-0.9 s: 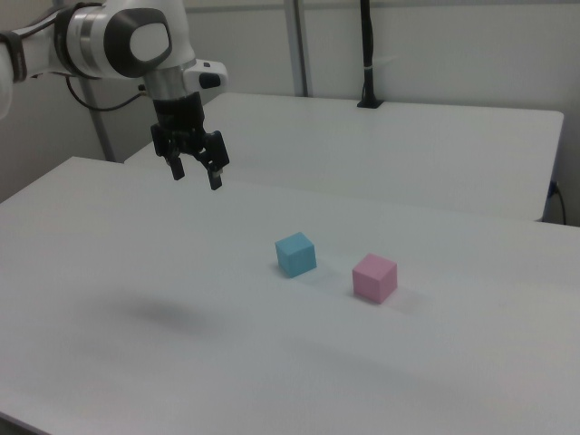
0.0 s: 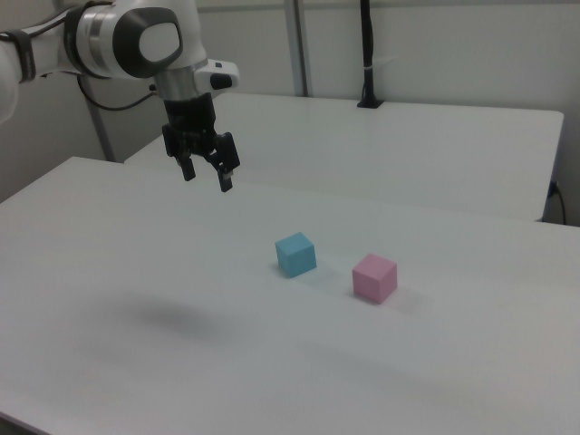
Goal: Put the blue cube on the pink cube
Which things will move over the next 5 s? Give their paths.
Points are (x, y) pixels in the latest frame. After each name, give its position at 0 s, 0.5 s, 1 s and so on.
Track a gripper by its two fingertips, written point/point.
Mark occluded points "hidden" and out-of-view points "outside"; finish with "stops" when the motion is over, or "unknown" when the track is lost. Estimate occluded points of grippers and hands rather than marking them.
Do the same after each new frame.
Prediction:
blue cube: (295, 255) (295, 255) (295, 255) (295, 255) (307, 254) (329, 253) (351, 251) (365, 253) (376, 256) stops
gripper: (228, 190)/(194, 180) (238, 190)/(205, 180) (268, 211)/(243, 195) (301, 256)/(283, 237) (302, 262)/(287, 242) (316, 252)/(302, 244) (357, 244)/(338, 236) (387, 256)/(367, 248) (391, 232)/(356, 219) (279, 175)/(248, 164) unknown

